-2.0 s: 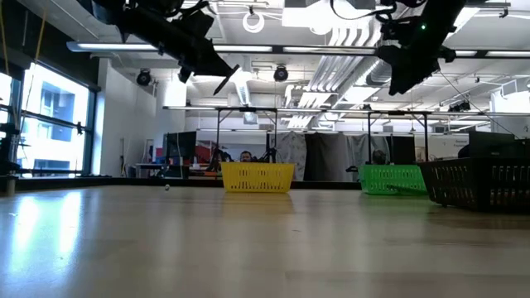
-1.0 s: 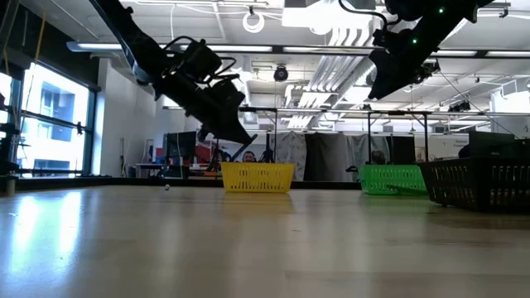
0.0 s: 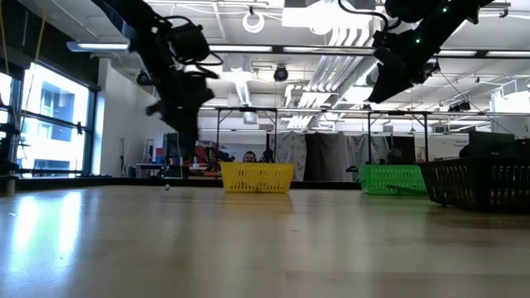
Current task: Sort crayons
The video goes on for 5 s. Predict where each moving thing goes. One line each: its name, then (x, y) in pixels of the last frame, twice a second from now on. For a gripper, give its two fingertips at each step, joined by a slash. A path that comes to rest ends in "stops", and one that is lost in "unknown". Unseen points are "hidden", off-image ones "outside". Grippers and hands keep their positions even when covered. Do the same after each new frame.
green crayon: (167, 187) (167, 187) (167, 187) (163, 188) (160, 188) (183, 166) (263, 67) (304, 51) (325, 53) (335, 49) (338, 45)
robot's left gripper: (197, 139)/(203, 139) (164, 159)/(171, 160) (167, 176)/(174, 178) (160, 188)/(167, 190) (158, 194)/(159, 194) (186, 161)/(186, 161) (265, 65)/(265, 65) (305, 44)/(305, 44) (332, 44)/(332, 44) (337, 42)/(337, 42) (340, 35)/(340, 35)
robot's right gripper: (371, 101)/(376, 102) (370, 101)/(375, 102) (374, 104)/(379, 105) (374, 104)/(379, 105) (374, 104)/(379, 105) (370, 98)/(374, 101) (342, 91)/(345, 99) (338, 80)/(340, 89) (336, 72)/(337, 81) (334, 57)/(335, 67) (323, 47)/(324, 56)

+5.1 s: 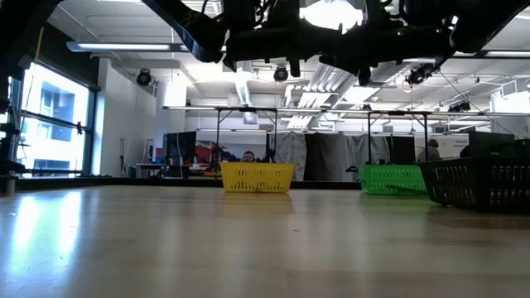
green crayon: (339, 44) (340, 50) (390, 142) (401, 170) hidden hidden hidden hidden hidden hidden hidden
robot's left gripper: (340, 34)/(340, 34) (338, 45)/(339, 41) (329, 78)/(332, 71) (328, 83)/(331, 76) (324, 88)/(328, 81) (290, 76)/(291, 70) (236, 69)/(238, 64) (213, 57)/(215, 52) (213, 57)/(214, 52) (211, 63)/(212, 58) (210, 64)/(211, 59)
robot's right gripper: (320, 50)/(321, 59) (323, 63)/(323, 64) (389, 131)/(389, 131) (394, 156)/(396, 157) (389, 147)/(396, 150) (388, 84)/(391, 91) (392, 85)/(393, 93) (392, 93)/(392, 101) (396, 120)/(398, 128) (401, 92)/(401, 101) (402, 84)/(402, 92)

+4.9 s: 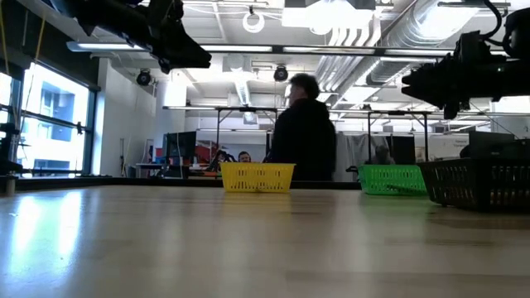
robot's left gripper: (210, 65)/(211, 59) (218, 49)/(216, 42) (210, 89)/(206, 84) (171, 108)/(164, 103) (157, 97)/(151, 91) (151, 69)/(144, 60) (143, 61)/(136, 51) (145, 60)/(141, 51) (147, 65)/(144, 57) stops

